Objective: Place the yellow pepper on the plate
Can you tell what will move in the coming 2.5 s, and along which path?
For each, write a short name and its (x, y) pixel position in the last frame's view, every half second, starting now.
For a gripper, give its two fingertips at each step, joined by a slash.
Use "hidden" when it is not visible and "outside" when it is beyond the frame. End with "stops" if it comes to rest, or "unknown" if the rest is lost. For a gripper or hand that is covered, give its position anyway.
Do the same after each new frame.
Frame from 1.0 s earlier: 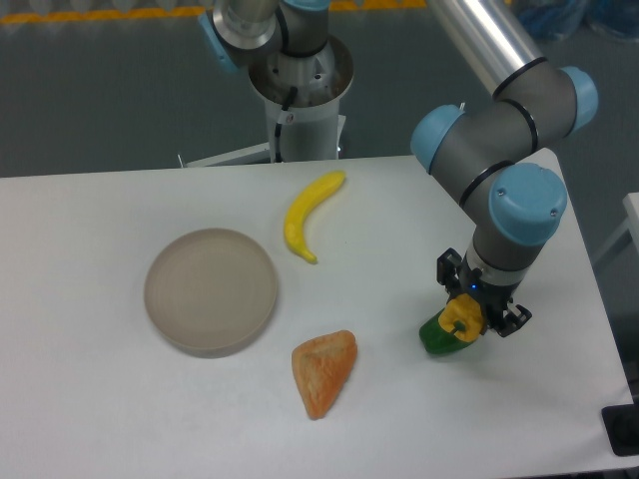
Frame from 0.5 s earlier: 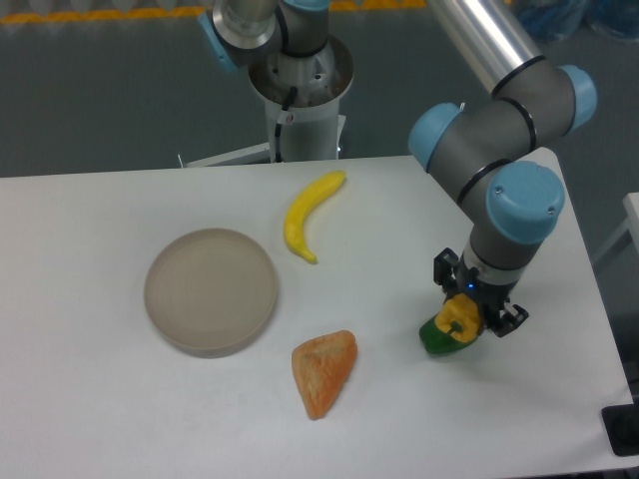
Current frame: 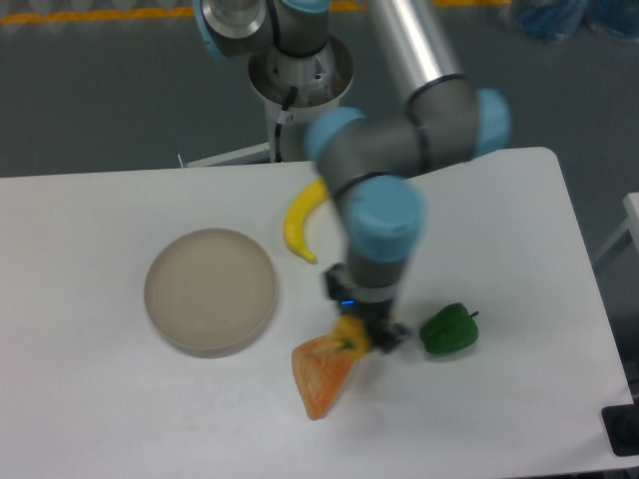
yellow bell pepper: (355, 332) (232, 307) (205, 280) stops
gripper: (361, 338)/(351, 328) (234, 318)/(226, 309) (216, 292)/(197, 263) (241, 290)/(209, 250) (398, 327)/(351, 293) (481, 339)/(434, 302)

